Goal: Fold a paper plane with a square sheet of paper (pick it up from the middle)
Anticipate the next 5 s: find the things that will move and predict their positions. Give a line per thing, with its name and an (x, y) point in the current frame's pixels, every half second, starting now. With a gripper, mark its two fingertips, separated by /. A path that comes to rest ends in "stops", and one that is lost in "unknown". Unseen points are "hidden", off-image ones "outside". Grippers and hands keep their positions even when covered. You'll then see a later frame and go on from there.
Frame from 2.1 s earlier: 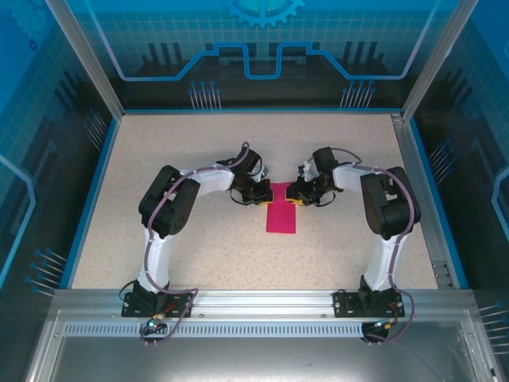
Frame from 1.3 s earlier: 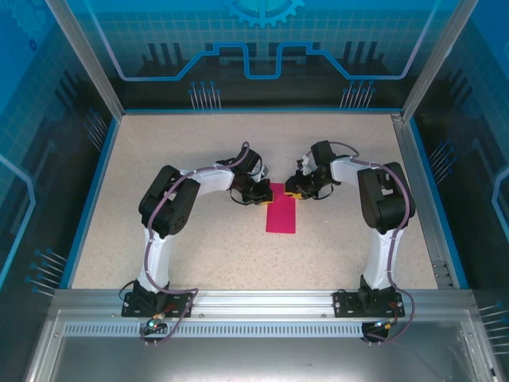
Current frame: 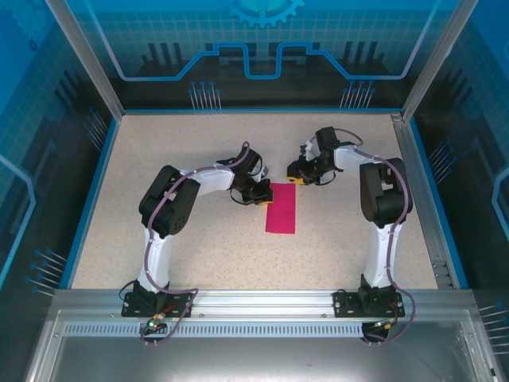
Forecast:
robot's right gripper: (286, 178)/(290, 180) (287, 183)/(291, 186) (286, 180)/(291, 183) (287, 183)/(292, 186) (288, 176)/(292, 180) (286, 190)/(291, 193) (284, 198)/(289, 201) (286, 200)/(291, 203) (286, 213)/(291, 215) (284, 221)/(289, 224) (283, 222)/(289, 225)

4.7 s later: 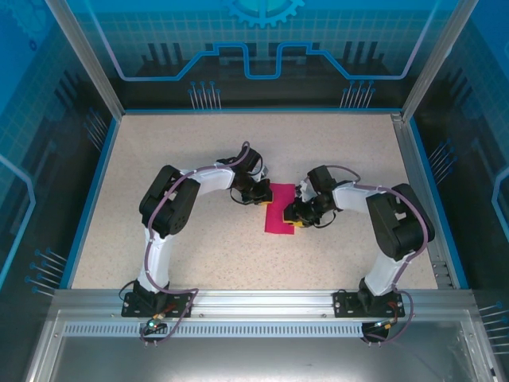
robot's left gripper: (270, 202)/(270, 202) (270, 202)/(270, 202) (270, 203)/(270, 202) (270, 202)/(270, 202) (268, 204)/(271, 203) (273, 200)/(279, 198) stops
robot's right gripper: (284, 220)/(289, 223) (283, 227)/(289, 229) (283, 228)/(289, 230) (284, 227)/(290, 229) (282, 214)/(293, 215) (282, 221)/(295, 221) (281, 220)/(295, 218) (282, 215)/(297, 210) (265, 232)/(278, 220) (262, 230)/(276, 218) (270, 225)/(277, 219)

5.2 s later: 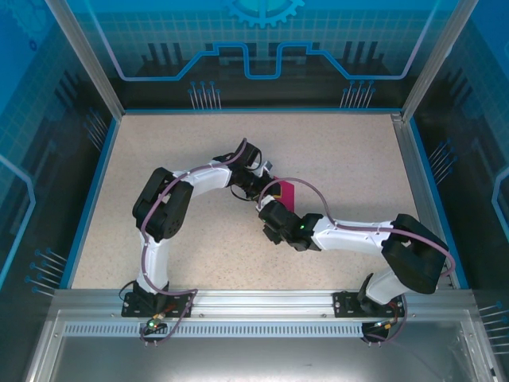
robot's left gripper: (275, 200)/(280, 197) (270, 200)/(278, 196) (259, 200)/(269, 197) (258, 203)/(266, 200) (260, 204)/(268, 202) (264, 208)/(271, 206) (266, 209)/(273, 208) (264, 206)/(272, 203) (262, 207)/(271, 203) (264, 206)/(274, 201) (265, 206)/(277, 202)
robot's right gripper: (272, 224)/(277, 220) (273, 222)/(273, 222) (278, 215)/(279, 214) (284, 213)/(285, 213) (286, 210)/(287, 210) (286, 209)/(288, 209) (286, 206)/(288, 206) (287, 208)/(293, 208) (287, 212)/(294, 213) stops

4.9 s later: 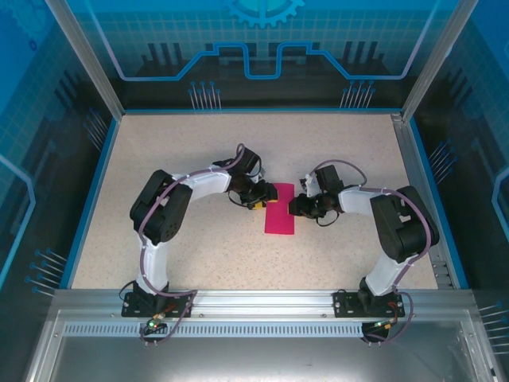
robot's left gripper: (265, 206)/(276, 202) (267, 208)/(279, 203) (264, 209)/(279, 203) (269, 210)/(282, 205) (269, 209)/(282, 204) (268, 204)/(281, 199) (276, 201)/(284, 197) stops
robot's right gripper: (289, 212)/(294, 213) (290, 212)/(294, 213) (291, 212)/(294, 213) (291, 212)/(294, 213) (290, 212)/(294, 213) (290, 212)/(294, 213) (290, 211)/(296, 213) (280, 216)/(291, 212) (270, 231)/(281, 221) (276, 227)/(281, 222) (281, 218)/(281, 218)

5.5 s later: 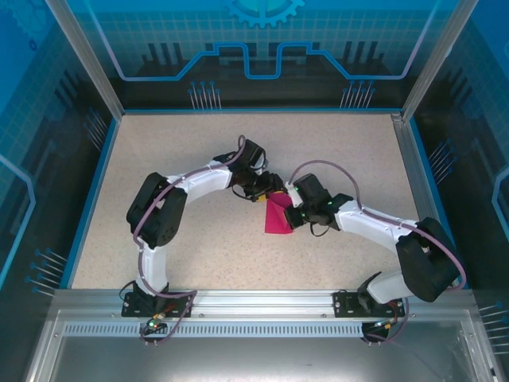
robot's left gripper: (268, 197)/(281, 192) (265, 205)/(272, 202) (270, 212)/(275, 211) (270, 216)/(275, 214) (271, 216)/(275, 215) (271, 216)/(276, 215) (272, 214)/(277, 213) (278, 207)/(283, 205) (280, 208)/(284, 206) (279, 211)/(283, 209) (279, 212)/(282, 210)

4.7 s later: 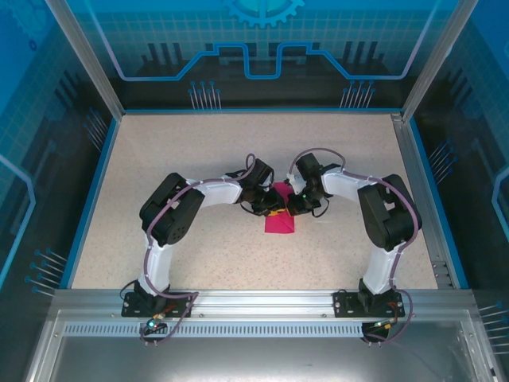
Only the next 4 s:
robot's right gripper: (291, 214)/(291, 214) (289, 211)/(294, 210) (281, 212)/(283, 212) (280, 220)/(282, 220) (284, 224)/(286, 224) (283, 222)/(285, 222) (285, 229)/(287, 229) (287, 233)/(290, 233) (287, 232)/(289, 232)

